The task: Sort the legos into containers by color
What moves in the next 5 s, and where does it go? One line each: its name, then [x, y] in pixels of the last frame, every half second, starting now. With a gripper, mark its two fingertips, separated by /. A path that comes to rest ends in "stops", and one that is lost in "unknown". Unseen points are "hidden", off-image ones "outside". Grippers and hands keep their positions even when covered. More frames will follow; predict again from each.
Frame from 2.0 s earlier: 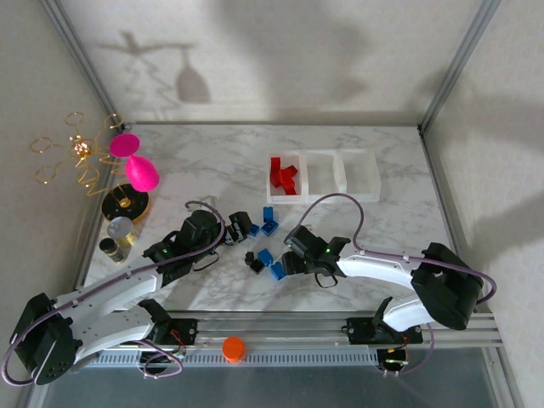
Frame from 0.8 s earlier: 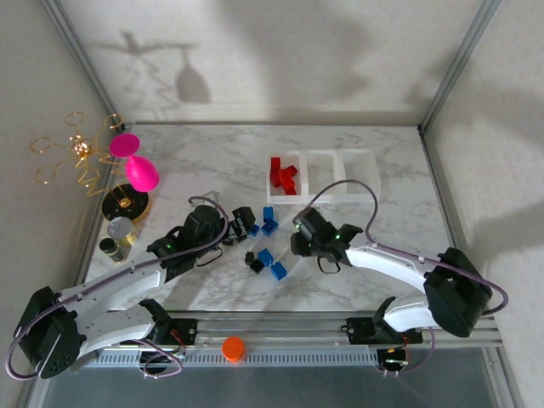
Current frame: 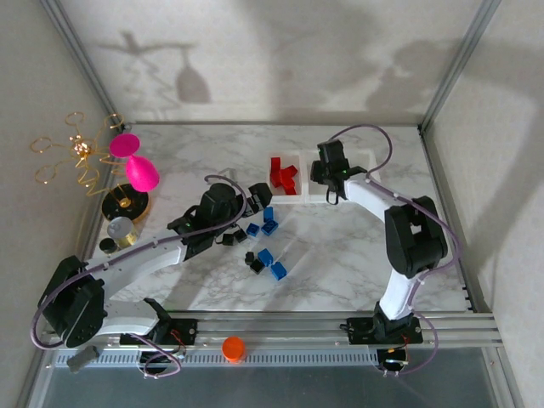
blue lego brick: [265, 257] [265, 257] [265, 257] [265, 257] hidden hidden hidden hidden hidden hidden [324, 181]
robot's left gripper: [243, 198]/[266, 188] [245, 195]/[269, 186] [237, 201]/[260, 192] [222, 218]/[246, 207] [217, 222]/[242, 211] [216, 222]/[240, 211] [216, 222]/[240, 210] [216, 221]/[240, 210] [229, 214]/[253, 203] [241, 204]/[264, 194] [242, 201]/[266, 192]
robot's right gripper: [318, 170]/[331, 172] [314, 164]/[332, 166] [302, 185]/[322, 185] [273, 236]/[293, 229] [261, 255]/[278, 247] [257, 255]/[271, 248] [259, 256]/[271, 250] [264, 250]/[272, 247] [302, 199]/[310, 199] [317, 163]/[326, 164] [315, 156]/[328, 157]

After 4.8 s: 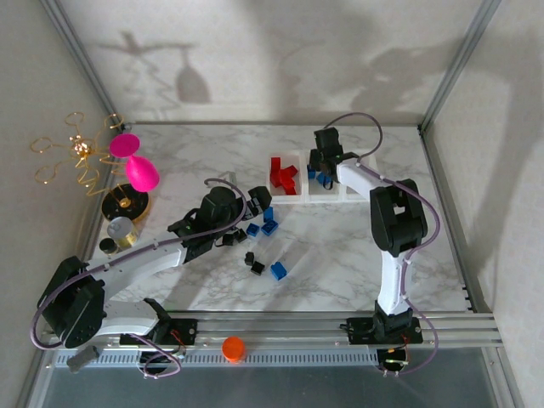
blue lego brick: [278, 270] [278, 270] [278, 270] hidden hidden hidden hidden hidden hidden [317, 170] [318, 169]
robot's left gripper: [242, 201]/[266, 192] [241, 199]/[264, 190] [228, 214]/[252, 204] [219, 224]/[241, 212] [217, 225]/[239, 213] [217, 225]/[239, 213] [225, 217]/[248, 206] [237, 204]/[261, 194] [242, 200]/[266, 191] [241, 196]/[265, 187] [227, 209]/[251, 199]
robot's right gripper: [316, 158]/[329, 160] [310, 161]/[325, 162] [295, 210]/[313, 208] [277, 265]/[295, 257] [274, 274]/[288, 268] [277, 270]/[285, 266] [301, 218]/[310, 218] [315, 179]/[324, 180] [315, 165]/[327, 166] [312, 162]/[327, 163] [292, 196]/[308, 194]

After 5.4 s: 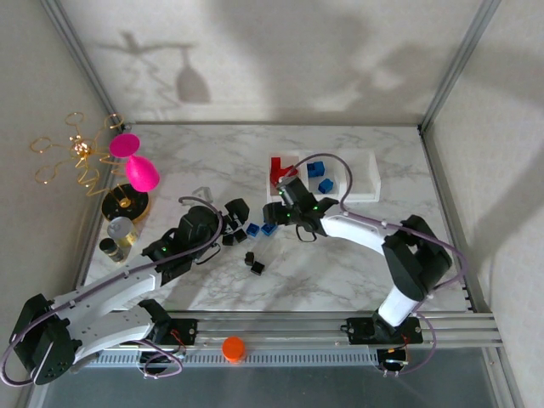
robot's left gripper: [218, 214]/[242, 202] [215, 215]/[238, 203] [215, 215]/[238, 203] [215, 215]/[238, 203] [223, 213]/[246, 202] [237, 203]/[261, 193] [239, 201]/[262, 191] [233, 202]/[257, 192] [217, 215]/[241, 204] stops
robot's right gripper: [269, 213]/[287, 211] [260, 210]/[276, 209] [262, 210]/[273, 209] [266, 211]/[274, 209] [295, 186]/[303, 186] [319, 165]/[327, 166] [312, 166]/[325, 167] [301, 174]/[317, 174] [272, 215]/[290, 212] [264, 225]/[285, 221] [264, 227]/[280, 223]

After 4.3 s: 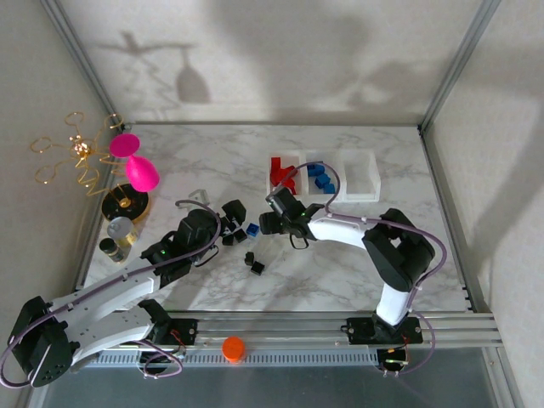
robot's left gripper: [214, 215]/[238, 203] [215, 216]/[238, 204] [215, 216]/[239, 204] [221, 216]/[245, 204] [234, 205]/[258, 194] [242, 198]/[266, 188] [244, 196]/[267, 187] [234, 200]/[258, 190] [218, 210]/[241, 199] [208, 217]/[231, 204] [207, 218]/[230, 206]
robot's right gripper: [266, 223]/[286, 220] [263, 227]/[282, 223] [265, 226]/[278, 223] [279, 206]/[291, 204] [309, 169]/[322, 170] [316, 158]/[331, 160] [314, 156]/[333, 158] [294, 183]/[315, 184] [259, 212]/[280, 211] [243, 219]/[264, 217] [250, 223]/[267, 222]

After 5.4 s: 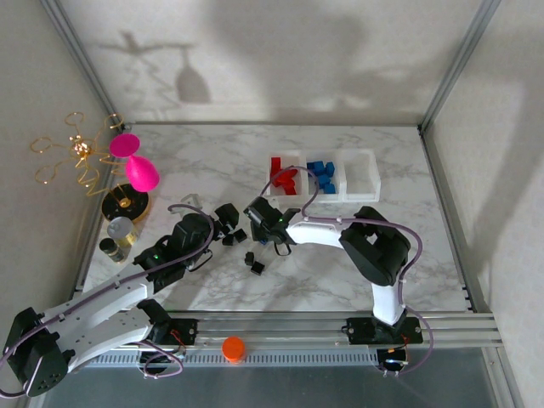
small blue lego brick: [263, 239] hidden hidden hidden hidden hidden hidden [313, 179] stops
robot's left gripper: [207, 220]/[230, 207] [207, 220]/[231, 207] [208, 221]/[231, 208] [216, 218]/[240, 206] [232, 204]/[256, 193] [235, 199]/[259, 189] [228, 200]/[252, 189] [209, 218]/[233, 205] [196, 228]/[219, 214] stops
robot's right gripper: [259, 230]/[275, 227] [254, 239]/[270, 235] [259, 240]/[271, 237] [281, 209]/[292, 208] [316, 171]/[328, 173] [311, 163]/[327, 165] [296, 180]/[314, 180] [258, 236]/[276, 229] [243, 260]/[260, 251] [239, 258]/[253, 250] [243, 260]/[254, 253]

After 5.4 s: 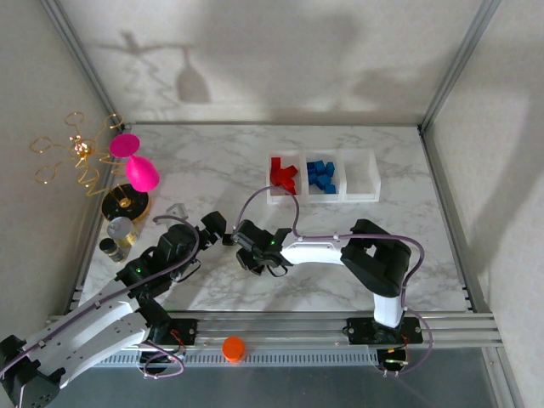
robot's left gripper: [195, 229]/[218, 215] [202, 221]/[226, 208] [231, 203]/[255, 193] [246, 198]/[269, 189] [244, 194]/[268, 186] [226, 208]/[249, 198] [202, 222]/[225, 209] [196, 227]/[219, 213] [196, 228]/[219, 214] [197, 228]/[220, 214] [208, 219]/[232, 206]
robot's right gripper: [244, 258]/[253, 253] [265, 224]/[274, 222] [343, 180]/[352, 183] [355, 163]/[368, 167] [342, 166]/[359, 170] [291, 209]/[310, 207] [253, 261]/[271, 250] [249, 273]/[264, 260] [251, 271]/[263, 260] [256, 266]/[263, 261] [294, 214]/[303, 213]

